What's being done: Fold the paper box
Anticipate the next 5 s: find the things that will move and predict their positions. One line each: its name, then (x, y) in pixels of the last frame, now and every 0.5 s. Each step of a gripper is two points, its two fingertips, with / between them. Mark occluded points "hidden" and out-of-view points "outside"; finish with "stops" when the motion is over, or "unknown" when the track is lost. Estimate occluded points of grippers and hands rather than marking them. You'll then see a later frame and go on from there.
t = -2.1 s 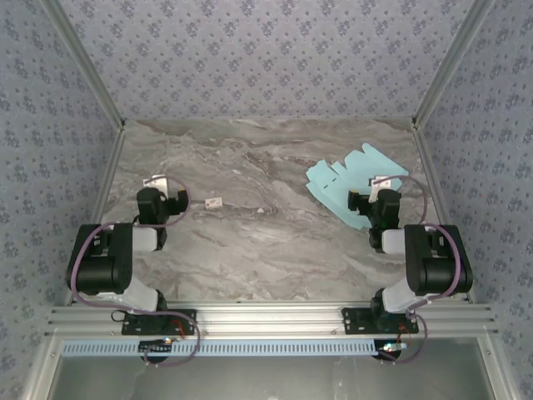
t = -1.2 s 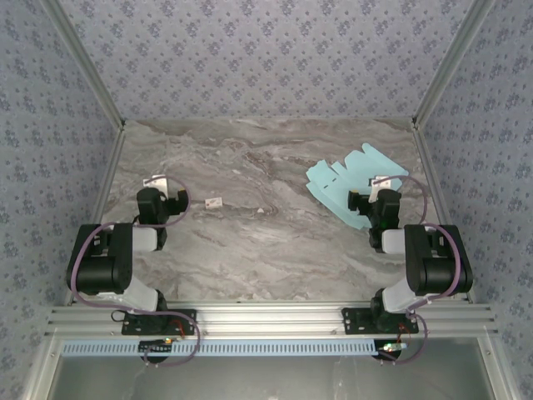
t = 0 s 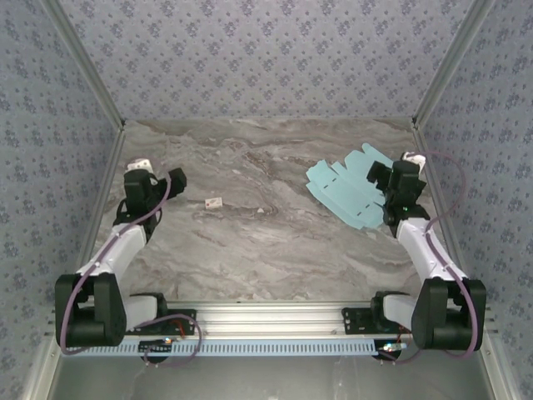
light blue paper box: (356, 186) (356, 186) (356, 184) (326, 192) (291, 201) (272, 207) (270, 206) (270, 201) (266, 192) (256, 176) (244, 153)
robot's left gripper: (152, 182)/(178, 172) (209, 182)/(234, 181) (208, 186)/(235, 184) (201, 185)/(229, 182) (210, 184)/(237, 184) (209, 192)/(232, 189) (221, 180)/(240, 177) (232, 174)/(241, 174) (236, 168)/(237, 168) (222, 156)/(223, 156) (196, 146)/(196, 146)
robot's right gripper: (381, 166)/(409, 179) (383, 206)/(401, 220) (373, 215)/(378, 219) (361, 204)/(361, 204) (320, 201)/(321, 200) (311, 207)/(312, 207) (308, 206)/(309, 205) (310, 202)/(311, 201) (312, 201)/(313, 201) (331, 186)/(342, 189) (292, 180)/(308, 191)

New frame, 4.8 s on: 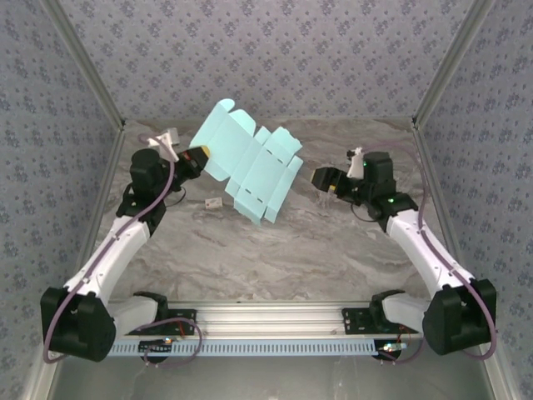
light blue paper box: (248, 160) (238, 145) (238, 147) (267, 157) (270, 171) (267, 185) (264, 197) (263, 200) (262, 203) (263, 205) (264, 207)
robot's left gripper: (206, 149)/(207, 149) (190, 147)/(190, 146) (189, 155)/(189, 155) (171, 181)/(186, 165) (199, 153)/(221, 162) (233, 163)/(239, 175) (239, 167)/(239, 167) (239, 169)/(239, 169) (239, 169)/(239, 169) (247, 181)/(247, 181) (248, 181)/(249, 182)
robot's right gripper: (313, 177)/(330, 184) (280, 171)/(292, 182) (285, 165)/(286, 165) (311, 154)/(312, 154) (301, 169)/(301, 169) (296, 178)/(296, 178) (303, 175)/(303, 174) (299, 173)/(299, 172) (299, 172)/(301, 169) (304, 177)/(313, 164) (298, 180)/(302, 173)

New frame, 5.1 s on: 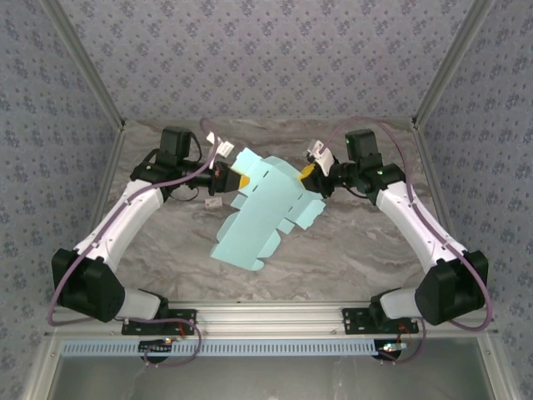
light blue paper box: (264, 208) (266, 208) (267, 208) (276, 207) (282, 215) (286, 219) (288, 219) (291, 219) (293, 216) stops
robot's left gripper: (248, 181)/(249, 181) (249, 173)/(249, 173) (248, 171)/(250, 172) (228, 188)/(239, 187) (267, 211)/(276, 215) (278, 222)/(286, 225) (290, 218)/(297, 220) (296, 217)/(303, 218) (286, 218)/(295, 220) (274, 231)/(282, 232) (279, 229)/(285, 230)
robot's right gripper: (299, 179)/(300, 176) (298, 177)/(299, 177) (300, 177)/(300, 177) (310, 196)/(310, 196) (315, 199)/(315, 199) (317, 200)/(317, 199) (315, 197)/(315, 197) (310, 196)/(310, 196) (312, 189)/(312, 189) (313, 185)/(314, 185) (303, 194)/(303, 193)

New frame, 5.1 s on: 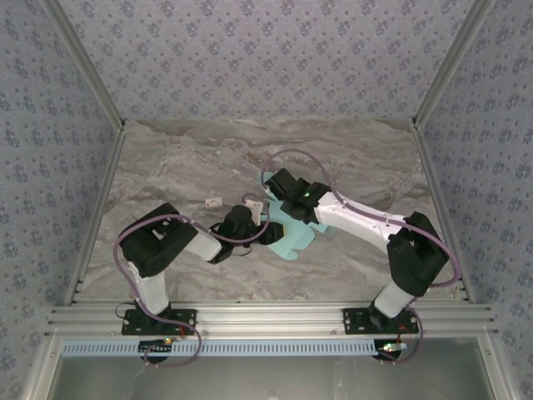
light blue paper box: (294, 214) (292, 212) (291, 212) (286, 210) (281, 208) (277, 206) (278, 205) (279, 205) (280, 205) (282, 210) (278, 213)
robot's left gripper: (279, 229)/(285, 229) (278, 229)/(285, 228) (265, 225)/(273, 224) (248, 203)/(262, 209) (250, 177)/(266, 188) (247, 181)/(260, 189) (253, 186)/(262, 192) (259, 190)/(269, 196) (263, 194)/(273, 201) (256, 190)/(267, 198) (255, 173)/(265, 182)
robot's right gripper: (301, 194)/(301, 194) (303, 192)/(303, 192) (302, 189)/(303, 188) (308, 180)/(309, 179) (312, 183)/(312, 183) (309, 186)/(310, 186) (309, 183)/(310, 183) (306, 182)/(306, 182) (305, 183)/(305, 183) (307, 186)/(308, 185) (300, 189)/(301, 188)

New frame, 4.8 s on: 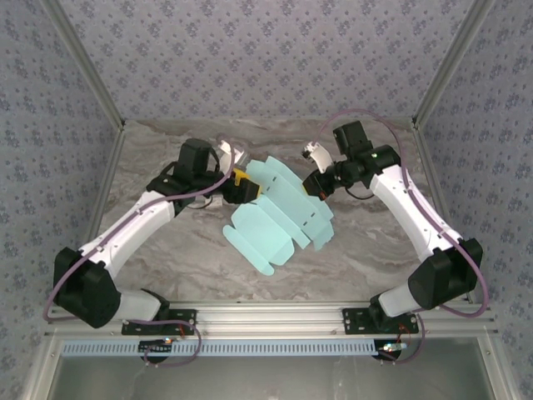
light blue paper box: (280, 213) (276, 213) (273, 213) (272, 214) (276, 216) (282, 219) (288, 222) (287, 219) (286, 217) stops
robot's left gripper: (249, 179)/(261, 188) (255, 168)/(266, 176) (265, 168)/(272, 175) (270, 172)/(277, 180) (250, 168)/(261, 179) (234, 170)/(248, 185) (215, 181)/(231, 186) (215, 192)/(231, 191) (219, 191)/(234, 190) (217, 191)/(232, 189) (217, 181)/(231, 179)
robot's right gripper: (303, 188)/(304, 188) (298, 188)/(298, 188) (296, 188)/(296, 187) (294, 186)/(294, 186) (297, 188)/(297, 188) (292, 190)/(293, 190) (298, 189)/(298, 189) (296, 189)/(296, 189) (293, 189)/(293, 188) stops

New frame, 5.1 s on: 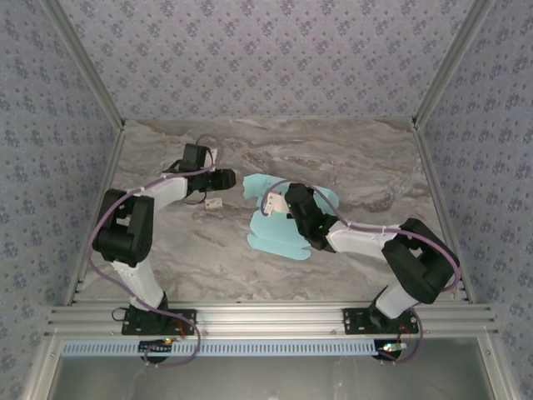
robot's left gripper: (219, 182)/(233, 180) (234, 183)/(246, 182) (248, 193)/(258, 194) (256, 195)/(265, 198) (258, 195)/(266, 199) (260, 195)/(267, 200) (263, 195)/(269, 200) (266, 195)/(270, 201) (265, 198)/(269, 206) (262, 199)/(266, 205) (268, 200)/(271, 206)

